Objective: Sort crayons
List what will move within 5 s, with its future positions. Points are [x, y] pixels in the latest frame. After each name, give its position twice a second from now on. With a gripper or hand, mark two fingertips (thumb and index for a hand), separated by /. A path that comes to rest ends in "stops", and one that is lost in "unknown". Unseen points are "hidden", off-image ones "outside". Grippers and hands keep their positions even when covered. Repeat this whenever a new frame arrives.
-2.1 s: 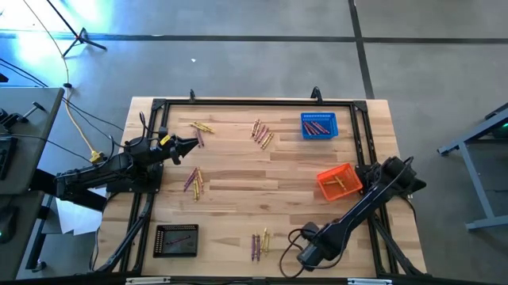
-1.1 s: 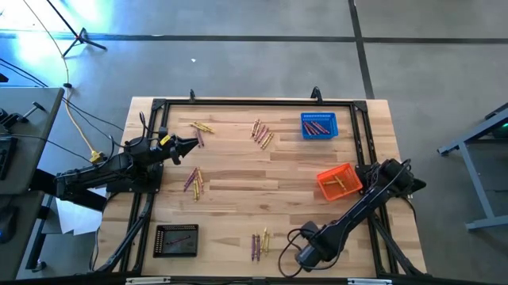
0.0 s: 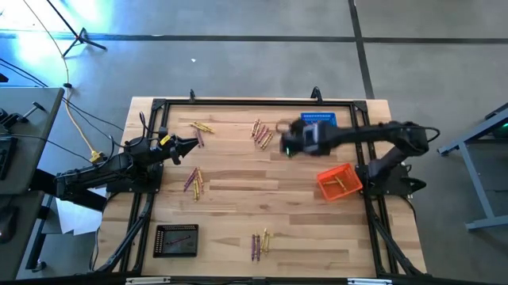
purple crayon: hidden [303, 120] [304, 117] [306, 123] [307, 127] [310, 127] hidden hidden hidden hidden hidden
robot's right gripper: [302, 132]/[303, 132] [317, 115]/[318, 114] [318, 110]/[319, 110] [319, 117]/[320, 117] [319, 121]/[320, 121] [312, 121]/[315, 119] [270, 141]/[270, 137] [266, 143]/[266, 139] [267, 141]/[267, 137] [266, 145]/[266, 142] [266, 147]/[265, 143]

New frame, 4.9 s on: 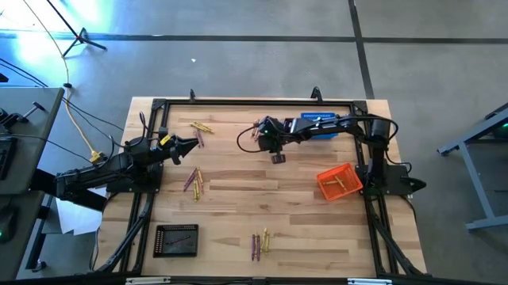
yellow crayon: hidden hidden hidden hidden [271, 142] [269, 142] hidden hidden hidden [344, 191] [344, 191]
robot's right gripper: [266, 147]/[265, 144] [266, 148]/[265, 144] [265, 149]/[264, 145] [271, 147]/[270, 143] [272, 153]/[272, 150] [272, 153]/[272, 152] [281, 149]/[281, 149] [317, 165]/[318, 165] [341, 183]/[342, 182] [334, 181]/[337, 179] [275, 157]/[276, 154]

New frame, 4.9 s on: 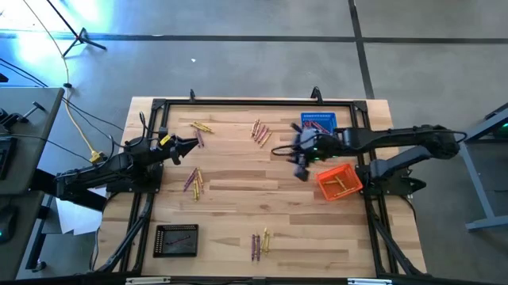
robot's right gripper: [286, 159]/[287, 156] [261, 152]/[261, 149] [267, 143]/[266, 140] [270, 142]/[269, 140] [267, 140]/[265, 137] [265, 140]/[264, 137] [266, 142]/[264, 140] [268, 143]/[266, 141] [261, 138]/[260, 136] [265, 137]/[264, 134] [268, 136]/[267, 133]

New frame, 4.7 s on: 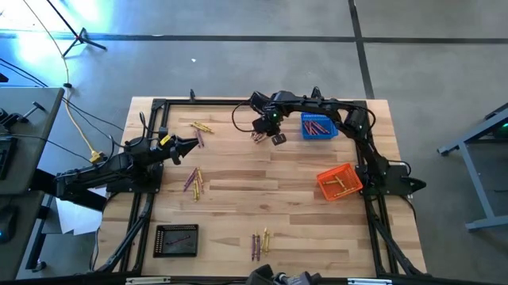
yellow crayon: [263, 139] [263, 139] [263, 139] [264, 139] [268, 140] [281, 148] [301, 160] [317, 169] hidden hidden [332, 188]
robot's right gripper: [267, 136]/[266, 133] [268, 136]/[267, 134] [268, 136]/[267, 133] [273, 140]/[272, 137] [272, 139]/[272, 139] [285, 141]/[285, 141] [312, 164]/[312, 163] [331, 176]/[331, 176] [342, 185]/[343, 184] [329, 184]/[332, 181] [289, 157]/[291, 153]

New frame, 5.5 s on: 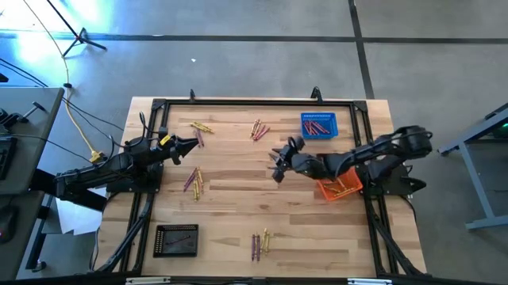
gloved human hand: outside outside outside [287, 274]/[310, 264] [283, 270]/[305, 260] [280, 268]/[301, 258] [278, 268]/[299, 258] [277, 266]/[296, 255] [276, 262]/[293, 250] [276, 260]/[291, 246] [276, 260]/[288, 245]
robot's right gripper: [269, 153]/[271, 149] [267, 135]/[269, 132] [269, 127]/[268, 123] [270, 132]/[268, 129] [269, 132]/[266, 129] [270, 134]/[267, 131] [269, 135]/[267, 133] [270, 136]/[267, 133] [272, 132]/[269, 130] stops

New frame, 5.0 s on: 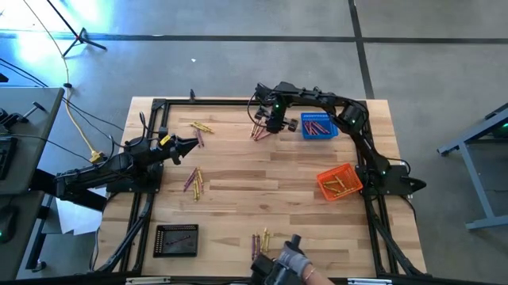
gloved human hand: [276, 260]/[288, 245] [280, 260]/[296, 246] [285, 265]/[305, 256] [286, 273]/[306, 267] [284, 280]/[303, 275] [282, 283]/[298, 279] [282, 282]/[300, 278] [281, 277]/[301, 271] [279, 271]/[301, 263] stops
robot's right gripper: [275, 132]/[272, 131] [274, 130]/[274, 130] [276, 126]/[275, 124] [273, 129]/[272, 128] [267, 134]/[266, 132] [263, 138]/[262, 134] [265, 140]/[263, 135] [268, 138]/[266, 134] [271, 137]/[268, 133] [272, 136]/[268, 132] [268, 134]/[265, 130]

